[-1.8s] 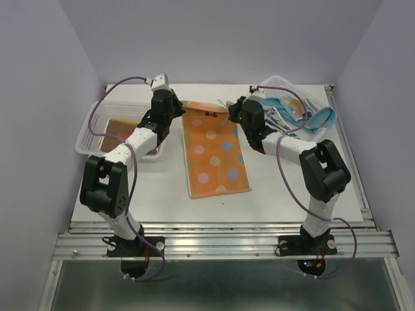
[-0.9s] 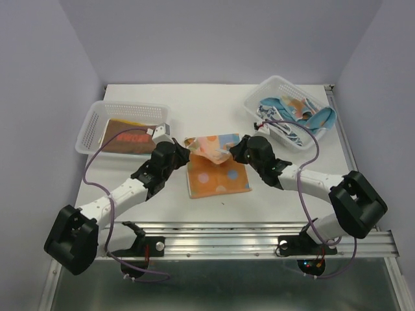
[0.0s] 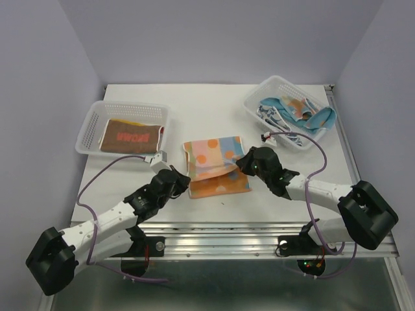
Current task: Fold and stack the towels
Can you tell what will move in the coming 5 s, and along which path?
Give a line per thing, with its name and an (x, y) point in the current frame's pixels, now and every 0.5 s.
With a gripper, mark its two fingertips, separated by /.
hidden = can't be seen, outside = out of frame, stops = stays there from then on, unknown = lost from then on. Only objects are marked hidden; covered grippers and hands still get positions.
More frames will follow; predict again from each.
orange polka-dot towel: (216, 167) (216, 168) (216, 170) (214, 174) (214, 175) (215, 175) (215, 175) (217, 173) stops
robot's left gripper: (188, 178)/(188, 178) (192, 187)/(192, 187) (190, 192)/(190, 192) (183, 200)/(189, 197) (181, 182)/(200, 174) (173, 159)/(192, 151) (173, 155)/(192, 148) (180, 151)/(199, 145) (183, 147)/(200, 142) (184, 147)/(195, 144) (192, 146)/(192, 146)
robot's right gripper: (237, 161)/(237, 161) (238, 168)/(238, 168) (238, 178)/(238, 178) (237, 181)/(252, 185) (233, 166)/(251, 169) (232, 143)/(245, 143) (235, 147)/(243, 146) (243, 144)/(243, 144) stops

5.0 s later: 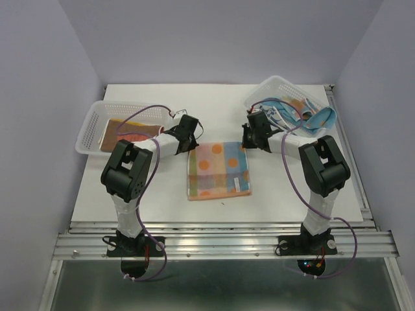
orange polka-dot towel: (219, 171) (219, 174) (219, 179) (219, 182) (219, 184) (219, 185) (219, 185) (224, 184) (220, 173) (196, 150) (171, 137)
robot's left gripper: (192, 146)/(192, 146) (192, 153)/(192, 153) (191, 169)/(191, 169) (189, 181)/(189, 181) (189, 190)/(189, 190) (178, 196)/(194, 189) (181, 189)/(197, 184) (200, 185)/(201, 185) (196, 164)/(196, 164) (173, 138)/(173, 138) (145, 117)/(145, 117)
robot's right gripper: (244, 144)/(244, 144) (244, 152)/(244, 152) (246, 165)/(246, 165) (249, 175)/(249, 175) (250, 187)/(250, 187) (242, 187)/(257, 188) (243, 186)/(259, 186) (244, 185)/(261, 185) (245, 182)/(261, 181) stops

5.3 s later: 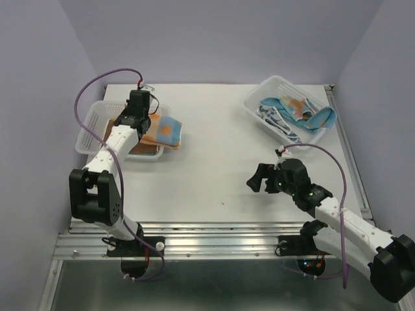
orange polka-dot towel: (156, 130) (154, 134) (139, 137) (130, 139) stops
blue polka-dot Mickey towel: (300, 113) (300, 113) (300, 113) (300, 113) (300, 113) (300, 113) (300, 113) (299, 113) (298, 113) (296, 105) (293, 93)
robot's left gripper: (129, 121)/(129, 121) (127, 128)/(127, 128) (116, 126)/(116, 126) (111, 129)/(115, 131) (90, 100)/(113, 104) (145, 103)/(169, 101) (169, 143)/(189, 143) (168, 140)/(188, 139) (169, 141)/(190, 140) (169, 141)/(189, 140) (165, 143)/(184, 142)
robot's right gripper: (246, 183)/(263, 182) (246, 184)/(262, 183) (246, 185)/(262, 185) (245, 185)/(262, 185) (246, 182)/(263, 182) (251, 163)/(269, 166) (280, 112)/(300, 123) (309, 103)/(327, 114) (323, 110)/(323, 111) (328, 96)/(328, 96) (295, 57)/(295, 57)

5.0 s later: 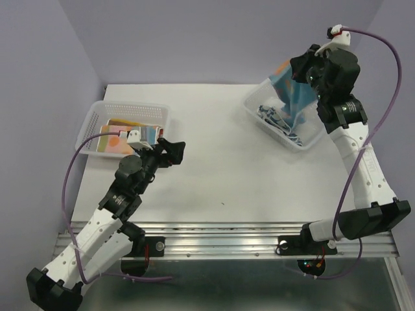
blue polka-dot Mickey towel: (293, 93) (266, 96) (250, 136) (243, 163) (238, 170) (233, 175) (231, 177) (231, 177) (232, 175) (233, 170) (233, 167)
robot's left gripper: (165, 143)/(184, 142) (158, 150)/(176, 146) (152, 157)/(170, 148) (151, 158)/(167, 148) (153, 160)/(170, 150) (156, 164)/(172, 154) (158, 172)/(175, 163) (159, 173)/(175, 163) (160, 174)/(177, 165) (175, 176)/(192, 170) (167, 185)/(185, 178)
robot's right gripper: (295, 57)/(295, 57) (248, 37)/(248, 37) (209, 150)/(209, 150) (187, 192)/(187, 192) (191, 184)/(191, 184) (181, 192)/(190, 185) (192, 213)/(202, 202) (197, 217)/(203, 211) (203, 199)/(203, 199) (220, 164)/(220, 164) (218, 162)/(218, 162)

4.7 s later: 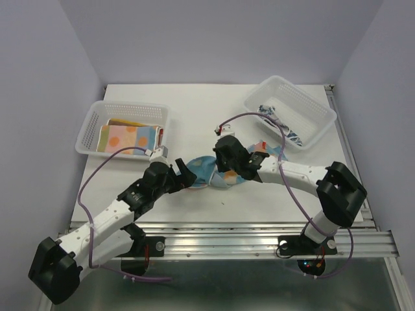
blue polka-dot Mickey towel: (233, 167) (232, 167) (232, 167) (229, 164) (211, 119) (216, 136) (221, 154) (226, 172) (221, 155) (221, 154) (224, 167)
robot's left gripper: (177, 181)/(194, 176) (165, 184)/(183, 176) (176, 175)/(180, 174) (179, 165)/(179, 165) (180, 97)/(180, 97) (166, 107)/(166, 107) (184, 125)/(184, 125) (201, 113)/(201, 113) (189, 98)/(189, 98) (193, 104)/(193, 104) (197, 139)/(197, 139)
robot's right gripper: (218, 161)/(218, 161) (217, 162)/(217, 162) (218, 162)/(218, 162) (223, 155)/(223, 155) (243, 103)/(243, 103) (258, 98)/(258, 98) (261, 110)/(261, 110) (247, 114)/(247, 114) (248, 102)/(248, 102) (241, 101)/(241, 101) (245, 131)/(245, 131)

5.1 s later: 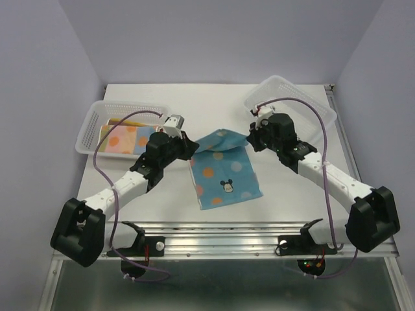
blue polka-dot Mickey towel: (224, 170) (224, 175) (224, 176) (224, 176) (224, 178) (224, 178) (225, 178) (225, 179) (225, 178) stops
robot's left gripper: (198, 144)/(198, 144) (198, 166)/(198, 166) (199, 178)/(199, 178) (204, 194)/(204, 194) (201, 202)/(210, 203) (189, 191)/(206, 188) (178, 165)/(195, 159) (181, 158)/(191, 154) (187, 159)/(188, 159) (187, 157)/(187, 157) (186, 154)/(186, 154)
robot's right gripper: (246, 138)/(246, 138) (251, 155)/(251, 155) (252, 167)/(252, 167) (255, 184)/(255, 184) (248, 188)/(259, 187) (244, 179)/(260, 179) (237, 145)/(256, 145) (241, 145)/(251, 144) (242, 147)/(248, 146) (241, 145)/(247, 145) (242, 145)/(242, 145)

